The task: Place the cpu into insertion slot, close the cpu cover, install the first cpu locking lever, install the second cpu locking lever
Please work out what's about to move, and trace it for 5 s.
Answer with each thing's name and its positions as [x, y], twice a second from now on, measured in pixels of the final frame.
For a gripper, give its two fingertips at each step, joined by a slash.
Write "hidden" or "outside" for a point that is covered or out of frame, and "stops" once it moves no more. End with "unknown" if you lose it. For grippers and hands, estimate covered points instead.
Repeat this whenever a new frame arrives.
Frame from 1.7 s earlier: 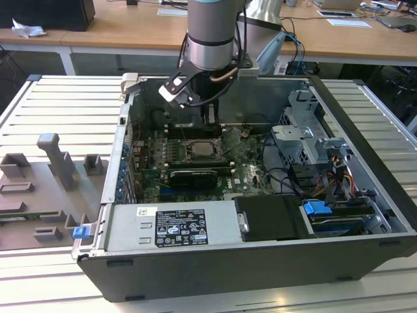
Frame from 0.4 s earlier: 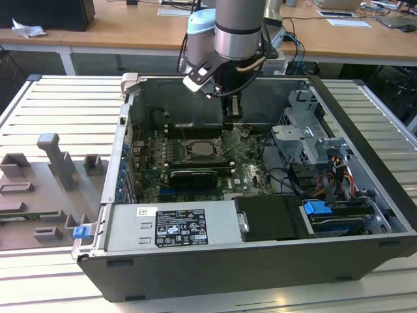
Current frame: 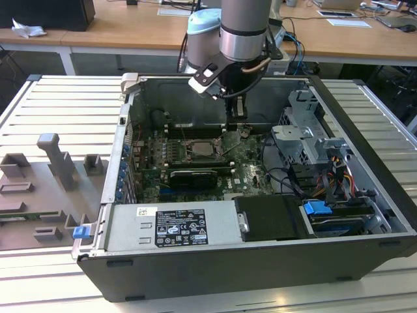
gripper: [231, 130]/[231, 130] [234, 131]/[234, 131] [236, 131]/[236, 131] [237, 131]/[237, 131] [238, 131]/[238, 131] [240, 131]/[240, 131] [241, 131]/[240, 131] [243, 131]/[243, 131] [245, 132]/[245, 131] stops

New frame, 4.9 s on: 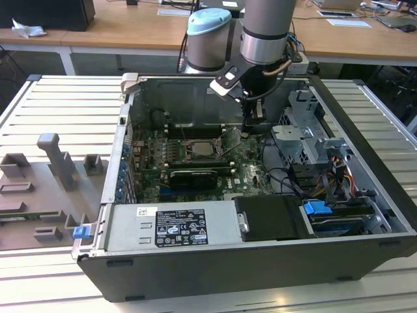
gripper: [247, 132]/[247, 131] [249, 132]/[249, 131] [250, 133]/[250, 133] [249, 136]/[249, 136] [249, 136]/[249, 136] [248, 136]/[248, 136] [247, 136]/[247, 136] [245, 136]/[244, 136] [241, 136]/[241, 136] [238, 136]/[238, 136] [236, 136]/[236, 136]

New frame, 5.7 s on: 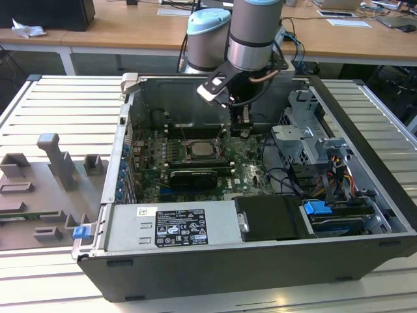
metal CPU socket cover: [222, 138] [221, 138] [221, 138] [220, 138] [220, 138] [219, 138] [219, 138] [217, 138] [216, 138] [214, 140] [206, 147]
gripper: [235, 136]/[235, 136] [234, 136]/[234, 136] [233, 136]/[233, 136] [232, 136]/[232, 136] [231, 136]/[231, 136] [231, 136]/[231, 136] [230, 136]/[230, 136] [229, 136]/[228, 136] [227, 136]/[227, 136] stops

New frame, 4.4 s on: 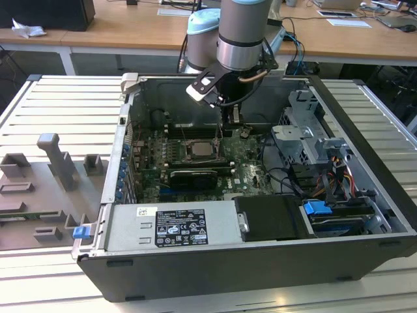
metal CPU socket cover: [216, 138] [208, 145] [203, 149] stops
gripper: [227, 136]/[227, 136] [225, 136]/[225, 136] [225, 136]/[225, 136] [224, 137]/[224, 136] [222, 137]/[222, 137] [220, 138]/[220, 138] [217, 139]/[217, 139] [213, 140]/[213, 140] [209, 141]/[209, 140] [206, 141]/[206, 141] [203, 141]/[203, 141]

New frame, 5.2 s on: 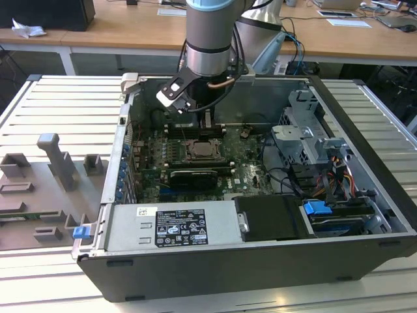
gripper: [203, 141]/[203, 141] [203, 139]/[203, 139] [204, 136]/[204, 136] [204, 131]/[204, 130] stops

